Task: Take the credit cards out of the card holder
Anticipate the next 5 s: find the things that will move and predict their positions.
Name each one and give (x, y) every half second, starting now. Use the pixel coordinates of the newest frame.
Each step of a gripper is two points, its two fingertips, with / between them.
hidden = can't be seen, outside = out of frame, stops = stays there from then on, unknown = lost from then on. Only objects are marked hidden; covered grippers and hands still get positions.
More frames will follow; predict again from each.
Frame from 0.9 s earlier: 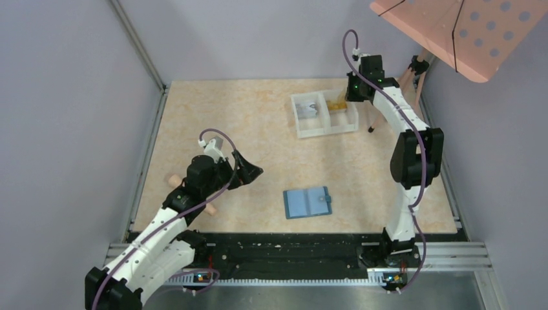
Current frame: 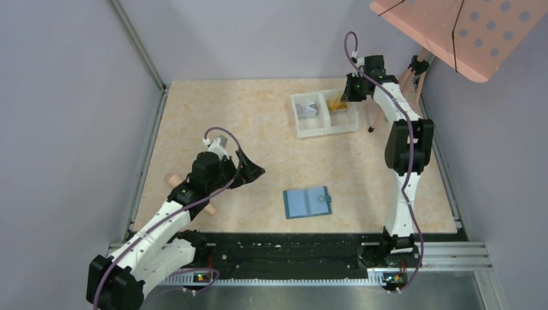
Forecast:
robot's left gripper: (247, 176)/(264, 170) (248, 176)/(264, 170) (249, 175)/(265, 169) (249, 175)/(265, 168) (247, 179)/(264, 173) (238, 178)/(257, 175) (229, 176)/(249, 173) (227, 177)/(247, 174) (228, 180)/(248, 177) (232, 181)/(251, 178) (230, 165)/(250, 163)
robot's right gripper: (341, 100)/(341, 100) (340, 102)/(340, 102) (342, 101)/(344, 101) (343, 98)/(345, 99) (339, 99)/(341, 100) (319, 123)/(327, 123) (289, 185)/(309, 181) (285, 202)/(304, 197) (293, 203)/(298, 201) (287, 202)/(300, 200) (302, 168)/(326, 166)

